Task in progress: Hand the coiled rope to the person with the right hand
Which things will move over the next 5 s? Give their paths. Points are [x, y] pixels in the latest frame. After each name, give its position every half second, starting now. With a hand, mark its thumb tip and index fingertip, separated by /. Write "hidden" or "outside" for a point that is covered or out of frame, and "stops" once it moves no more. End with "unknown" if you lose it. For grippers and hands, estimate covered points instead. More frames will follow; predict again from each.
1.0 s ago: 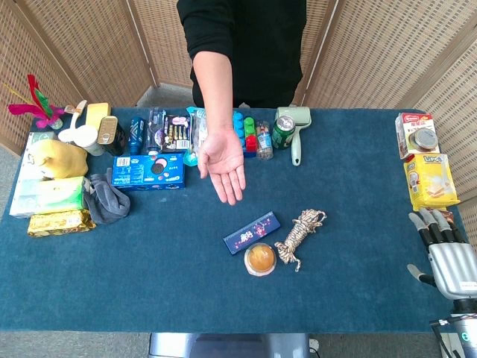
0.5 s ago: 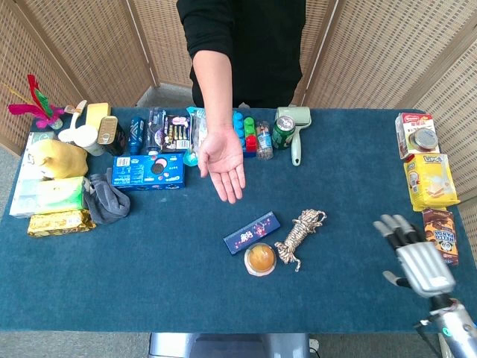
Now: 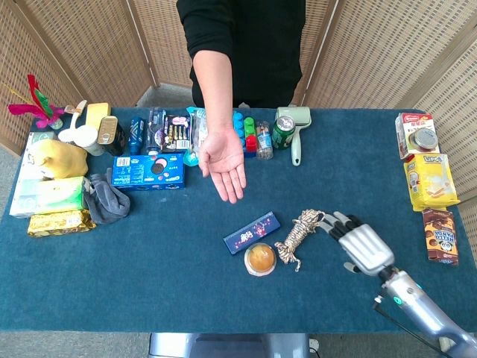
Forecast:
coiled rope: [300, 236] [300, 236] [299, 235] [296, 234] [308, 229] [338, 215] [327, 185] [282, 171] [252, 175] [244, 185] [241, 183]
hand (human) on the left: [205, 176]/[225, 200] [206, 177]/[225, 201] [206, 177]/[226, 201] [206, 176]/[226, 200] [207, 176]/[227, 199] [210, 177]/[229, 200] [215, 179]/[236, 203] [221, 182]/[244, 204] [227, 183]/[249, 203] [233, 182]/[249, 200] [229, 180]/[243, 198]
right hand (robot): [345, 264]/[317, 222] [329, 253]/[303, 214] [316, 246]/[292, 216] [308, 240]/[290, 218] [320, 234]/[307, 214] [352, 222]/[341, 200] [339, 193]/[333, 171] [296, 178]/[291, 154] [266, 178]/[261, 144] [266, 181]/[261, 123] [317, 180]/[320, 119]

